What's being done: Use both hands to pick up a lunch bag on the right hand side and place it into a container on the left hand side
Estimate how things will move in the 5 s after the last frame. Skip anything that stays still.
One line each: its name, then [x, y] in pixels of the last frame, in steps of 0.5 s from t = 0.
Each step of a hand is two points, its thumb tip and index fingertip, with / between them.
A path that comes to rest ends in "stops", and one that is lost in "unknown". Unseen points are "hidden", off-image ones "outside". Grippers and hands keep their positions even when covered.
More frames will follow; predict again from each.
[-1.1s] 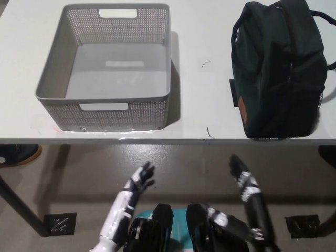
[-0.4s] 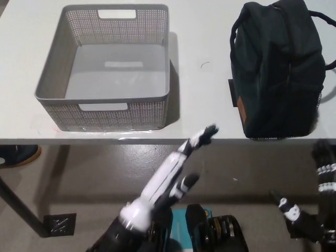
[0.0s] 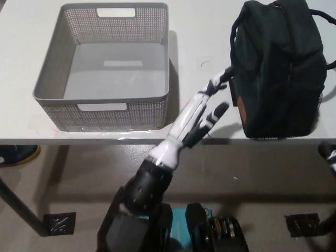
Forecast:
black lunch bag: [280, 69] [280, 69] [280, 69] [277, 67] [270, 64] [270, 66] [276, 62] [281, 37] [260, 22] [228, 9] [214, 2]
left robot hand: [227, 104]/[234, 68] [234, 49]/[239, 22] [231, 42]/[227, 29] [241, 31]/[235, 25] [254, 33]/[248, 32] [258, 32]/[252, 32] [264, 26]/[256, 27] [264, 0]/[259, 0] outside outside outside
right robot hand: [321, 144]/[335, 123] outside outside [322, 68]/[329, 52] [309, 61]/[310, 46] [308, 62]/[309, 50] [318, 45]/[315, 42] [329, 4]/[327, 3] outside outside outside

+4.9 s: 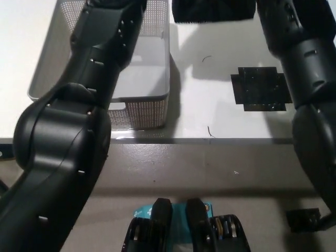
black lunch bag: [214, 2] hidden [128, 5] [92, 13] [117, 26] [104, 43] [96, 44] [126, 45] [112, 47] stops
left robot hand: outside outside outside outside outside [62, 4]/[56, 0] outside outside [32, 93]/[46, 60] [79, 215]/[119, 157] [108, 223]/[134, 176]
right robot hand: outside outside outside outside outside [206, 6]/[219, 0] [290, 7]/[320, 0] [289, 37]/[321, 7] [240, 126]/[265, 57] [212, 215]/[233, 159] [197, 227]/[209, 185]

